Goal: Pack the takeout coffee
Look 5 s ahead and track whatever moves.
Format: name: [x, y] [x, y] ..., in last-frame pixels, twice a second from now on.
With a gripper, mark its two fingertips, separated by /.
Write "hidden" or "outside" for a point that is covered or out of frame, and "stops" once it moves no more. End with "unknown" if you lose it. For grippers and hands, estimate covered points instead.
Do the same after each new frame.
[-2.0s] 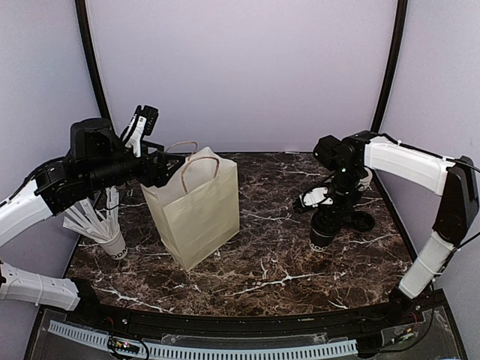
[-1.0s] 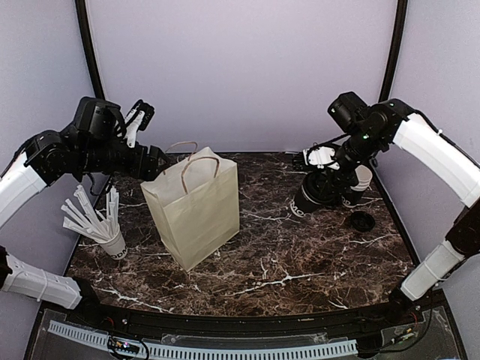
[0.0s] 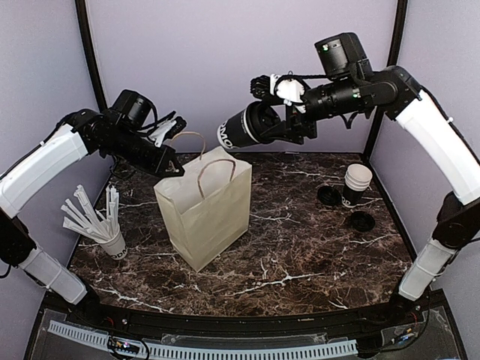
cream paper bag: [205, 208] [214, 215] [227, 226] [234, 231] [234, 231] [238, 233] [242, 243] [243, 246] [241, 240] [244, 242] [246, 243]
black lidded coffee cup: [247, 126] [238, 177] hidden hidden hidden hidden hidden hidden hidden hidden [252, 229]
brown cardboard cup carrier: hidden [215, 226] [224, 229] [229, 231] [229, 231] [227, 237] [231, 240] stops
robot's left gripper: [182, 173]/[183, 173] [198, 175]/[201, 177] [193, 152]/[207, 168] [195, 186]/[212, 188] [214, 196]/[228, 197] [237, 205]/[248, 207] [239, 208]/[249, 210] [241, 205]/[251, 207] [244, 207]/[251, 209] [246, 208]/[252, 210] [248, 209]/[253, 211]
robot's right gripper: [263, 135]/[263, 105] [248, 195]/[239, 162] [265, 217]/[254, 187] [267, 224]/[254, 196] [257, 229]/[243, 203] [251, 236]/[237, 208] [272, 253]/[257, 228] [273, 247]/[259, 223] [265, 240]/[254, 215] [273, 248]/[262, 224] [267, 241]/[258, 216]

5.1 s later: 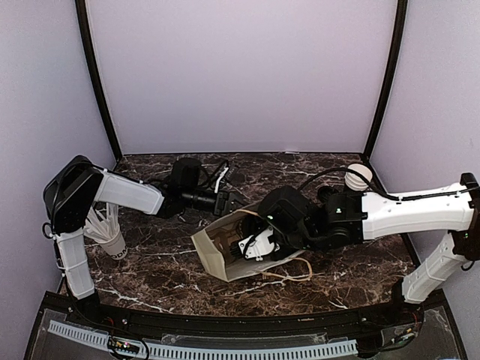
cream paper bag: [246, 243] [246, 242] [246, 241] [238, 231] [229, 230] [229, 236] [229, 234] [227, 231] [219, 226] [216, 224] [217, 233]
robot's left gripper: [249, 209]/[253, 211] [249, 209]/[253, 211] [250, 210]/[253, 211] [233, 197]/[239, 198] [217, 176]/[224, 178] [210, 172]/[218, 174] [205, 169]/[214, 172] [204, 171]/[213, 175] [190, 151]/[201, 158] [188, 158]/[199, 165] [184, 153]/[196, 161]
robot's right gripper: [267, 241]/[258, 216] [266, 239]/[258, 214] [263, 241]/[256, 216] [258, 237]/[251, 213] [251, 241]/[243, 217] [250, 246]/[244, 223] [247, 245]/[243, 223] [242, 244]/[240, 221] [232, 240]/[232, 217] [228, 240]/[227, 218] [236, 248]/[232, 225]

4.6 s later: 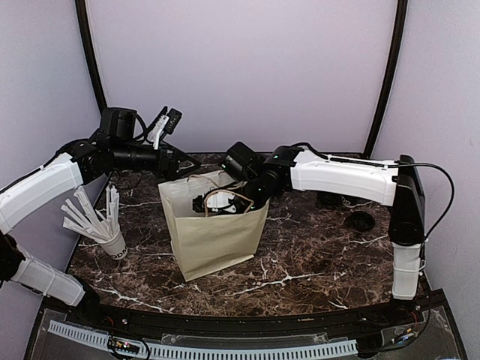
cream paper bag: [215, 223] [218, 237] [218, 238] [221, 240] [234, 241] [235, 239] [238, 241] [240, 237] [248, 243] [255, 247] [271, 239]
robot's left gripper: [187, 157]/[199, 165] [184, 153]/[196, 161] [183, 151]/[195, 159] [180, 152]/[193, 160] [177, 158]/[188, 166] [186, 172]/[191, 182] [201, 184]/[207, 191] [211, 179]/[215, 183] [211, 166]/[222, 173] [200, 167]/[210, 176] [197, 174]/[208, 182]
robot's right gripper: [229, 240]/[228, 219] [238, 252]/[233, 229] [235, 248]/[231, 226] [239, 253]/[233, 229] [247, 256]/[238, 226] [245, 253]/[236, 221] [243, 251]/[234, 219] [239, 227]/[227, 188] [242, 205]/[231, 160] [242, 193]/[233, 147] [240, 183]/[237, 143]

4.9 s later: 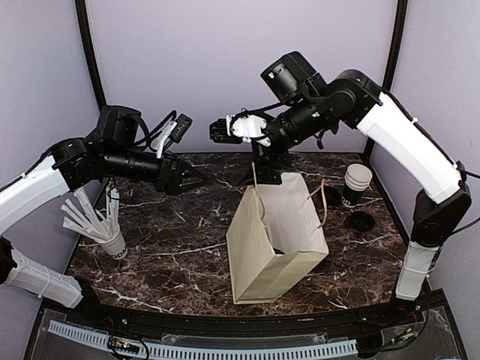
cream paper bag: [275, 239] [261, 237] [258, 237] [259, 237] [242, 221] [240, 203] [261, 211] [271, 234] [270, 241] [268, 239] [270, 250]
black lidded coffee cup: [269, 264] hidden hidden hidden [223, 247] [225, 222] [239, 226] [244, 241] [238, 239] [238, 238] [238, 244]
brown cardboard cup carrier: hidden [259, 250] [259, 250] [259, 250] hidden [239, 214] [258, 222] [262, 230] [259, 231] [259, 232] [259, 235]
robot's left gripper: [197, 173]/[208, 181] [197, 172]/[208, 179] [207, 206]/[222, 211] [225, 202]/[240, 202] [225, 191]/[226, 191] [227, 176]/[227, 176] [242, 182]/[250, 190] [252, 205]/[262, 223] [236, 199]/[247, 220] [236, 191]/[247, 212] [252, 216]/[259, 238]
robot's right gripper: [241, 183]/[236, 142] [244, 187]/[241, 149] [254, 183]/[251, 144] [266, 179]/[264, 140] [295, 156]/[299, 119] [306, 153]/[312, 120] [311, 157]/[317, 125] [314, 156]/[320, 124] [312, 157]/[318, 125] [312, 160]/[317, 128] [314, 171]/[316, 139]

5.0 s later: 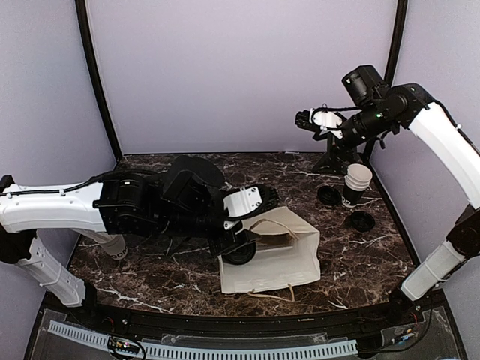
cream paper bag: [270, 250] [268, 246] [258, 232] [256, 225] [258, 224] [259, 226] [260, 227] [257, 224] [253, 217] [255, 203] [254, 195]
black lidded coffee cup: [239, 244] [237, 241] [234, 229] [235, 225] [236, 221] [236, 222] [236, 222] [234, 219] [231, 213] [234, 208] [235, 206]
brown cardboard cup carrier: [259, 236] [259, 234] [257, 225] [257, 222] [257, 217] hidden hidden hidden hidden hidden hidden
robot's left gripper: [252, 215]/[259, 237] [252, 218]/[259, 238] [243, 195]/[252, 210] [245, 195]/[253, 205] [246, 197]/[249, 202] [250, 202]/[252, 205] [252, 200]/[253, 201] [248, 197]/[249, 198] [242, 194]/[246, 196] [230, 178]/[240, 182] [193, 146]/[204, 148]
robot's right gripper: [313, 171]/[316, 139] [314, 172]/[316, 141] [303, 185]/[289, 149] [282, 231]/[264, 200] [275, 225]/[258, 192] [264, 240]/[253, 224] [263, 249]/[245, 226] [258, 243]/[242, 216] [265, 247]/[247, 211] [265, 224]/[253, 189] [260, 215]/[250, 182]

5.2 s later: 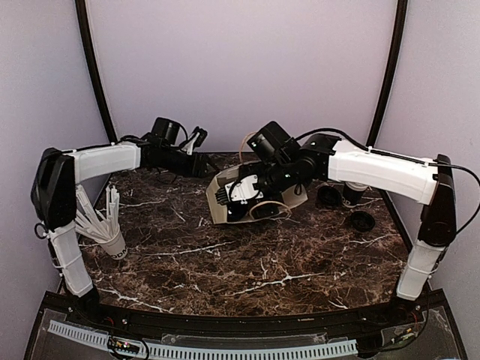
cream paper bag: [253, 192] [248, 188] [243, 185] [240, 183] [239, 183] [241, 184] [249, 194] [249, 200] [249, 203] stops
black lidded coffee cup: [235, 205] [232, 202] [228, 199] [224, 197] [223, 196] [224, 196] [230, 204] hidden hidden hidden hidden
robot's left gripper: [207, 171]/[218, 171] [225, 179]/[233, 178] [227, 179]/[234, 178] [229, 178]/[235, 177] [233, 176]/[238, 174] [234, 176]/[238, 174] [231, 180]/[236, 178] [223, 175]/[230, 173] [216, 171]/[223, 170] [211, 172]/[218, 171] [203, 137]/[212, 137]
robot's right gripper: [250, 214]/[241, 183] [242, 213]/[235, 181] [233, 210]/[228, 179] [229, 206]/[225, 175] [232, 205]/[228, 176] [234, 202]/[231, 177] [241, 212]/[236, 186] [240, 191]/[236, 163] [238, 170]/[235, 138] [242, 168]/[239, 134] [246, 155]/[251, 118]

